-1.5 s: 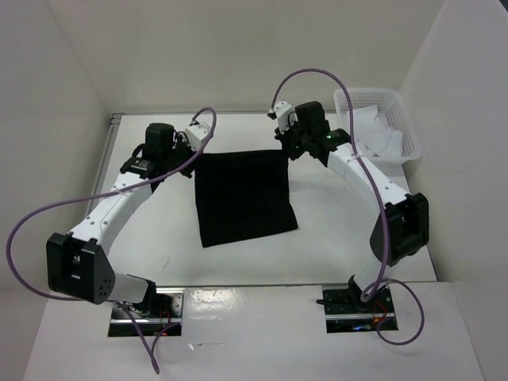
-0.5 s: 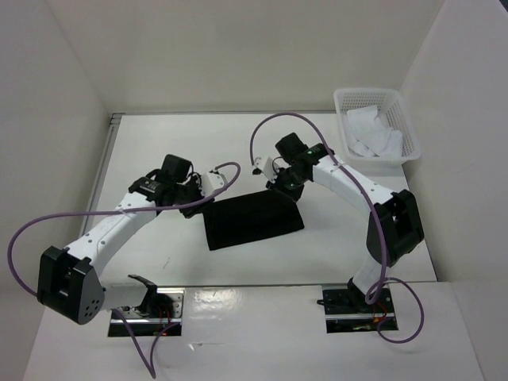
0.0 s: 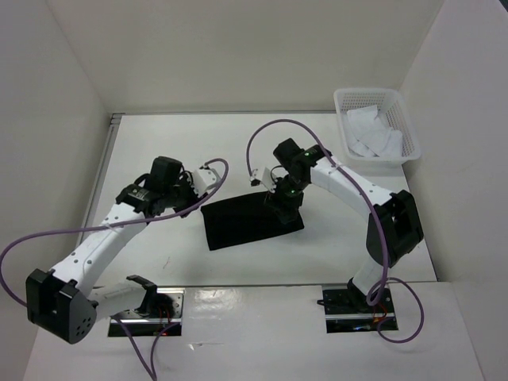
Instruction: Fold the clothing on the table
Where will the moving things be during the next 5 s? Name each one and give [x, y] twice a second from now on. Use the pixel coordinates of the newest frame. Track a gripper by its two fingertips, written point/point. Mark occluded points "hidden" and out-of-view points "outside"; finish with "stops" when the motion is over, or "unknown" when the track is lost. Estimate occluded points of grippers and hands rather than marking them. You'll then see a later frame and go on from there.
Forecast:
robot's left gripper: [192, 198]/[198, 207] [142, 173]/[172, 183] [110, 180]/[143, 179] stops
robot's right gripper: [283, 223]/[287, 207] [249, 215]/[253, 195] [234, 236]/[231, 218] [236, 260]/[231, 244] [244, 253]/[233, 231] [242, 249]/[238, 225] [241, 235]/[241, 212] [245, 247]/[244, 226] [245, 250]/[242, 230] [250, 260]/[245, 242] [250, 266]/[244, 249]

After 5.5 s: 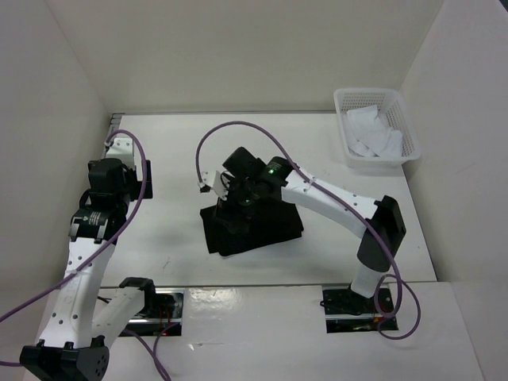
black garment: [251, 226] [251, 226] [249, 224] [244, 213] [239, 197] [240, 193] stops
robot's left gripper: [112, 181]/[144, 180] [112, 181]/[145, 180] [112, 181]/[144, 180] [112, 181]/[144, 181] [115, 182]/[147, 181] [151, 172]/[176, 176] [185, 185]/[199, 191] [186, 186]/[198, 191] [187, 183]/[196, 187] stops
robot's right gripper: [231, 232]/[236, 206] [240, 235]/[254, 215] [241, 235]/[257, 217] [229, 222]/[246, 206] [225, 196]/[243, 182] [227, 183]/[245, 168] [289, 167]/[311, 157] [283, 173]/[303, 162] [283, 175]/[302, 164] [283, 175]/[302, 164] [277, 182]/[294, 174]

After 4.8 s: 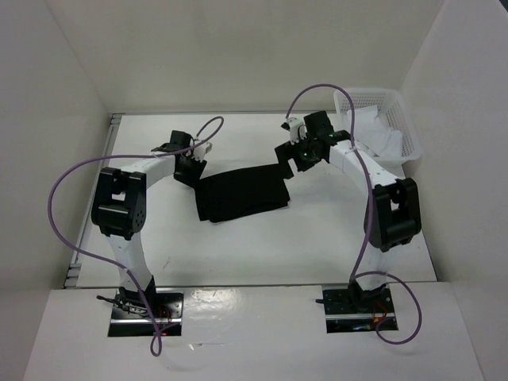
black garment: [242, 192] [242, 192] [242, 192] [242, 192] [242, 192] [232, 194] [223, 203] [218, 206] [213, 209] stops
robot's right gripper: [280, 176]/[299, 166] [276, 187]/[293, 180] [279, 189]/[292, 185] [279, 190]/[283, 189] [282, 188]/[282, 188] [253, 180]/[253, 180] [234, 197]/[234, 197] [219, 203]/[219, 203] [207, 201]/[207, 201] [201, 203]/[201, 202] [186, 211]/[194, 198]

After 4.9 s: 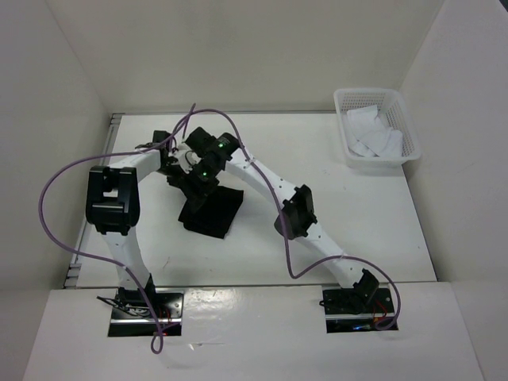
black garment: [211, 210] [211, 210] [211, 210] [211, 210] [211, 210] [211, 210] [211, 210] [206, 208] [202, 207] [196, 207] [203, 209]
robot's left gripper: [190, 190]/[196, 192] [165, 168]/[184, 174] [178, 173]/[197, 181] [197, 190]/[213, 204] [202, 180]/[217, 198] [207, 189]/[221, 206] [215, 199]/[216, 201] [203, 186]/[206, 189] [189, 187]/[195, 192] [174, 191]/[183, 197] [181, 189]/[190, 195]
robot's right gripper: [191, 212]/[200, 200] [185, 203]/[191, 177] [271, 237]/[277, 210] [282, 216]/[296, 194] [283, 212]/[300, 192] [283, 212]/[299, 192] [283, 211]/[300, 191] [283, 212]/[300, 192] [283, 215]/[299, 195] [282, 216]/[298, 196] [292, 204]/[312, 187]

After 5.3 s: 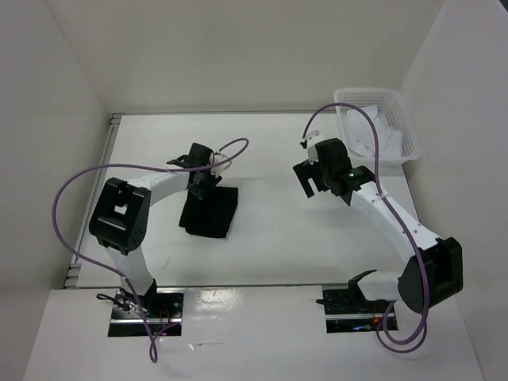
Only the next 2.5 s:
black garment: [209, 211] [230, 211] [243, 209] stops
robot's left gripper: [197, 188]/[205, 196] [228, 186]/[235, 194] [248, 183]/[255, 192] [166, 124]/[196, 132] [112, 177]/[143, 173] [95, 181]/[128, 174]
robot's right gripper: [308, 186]/[333, 173] [314, 181]/[339, 170] [327, 176]/[354, 168] [342, 167]/[372, 163] [363, 169]/[394, 171] [372, 172]/[404, 176]

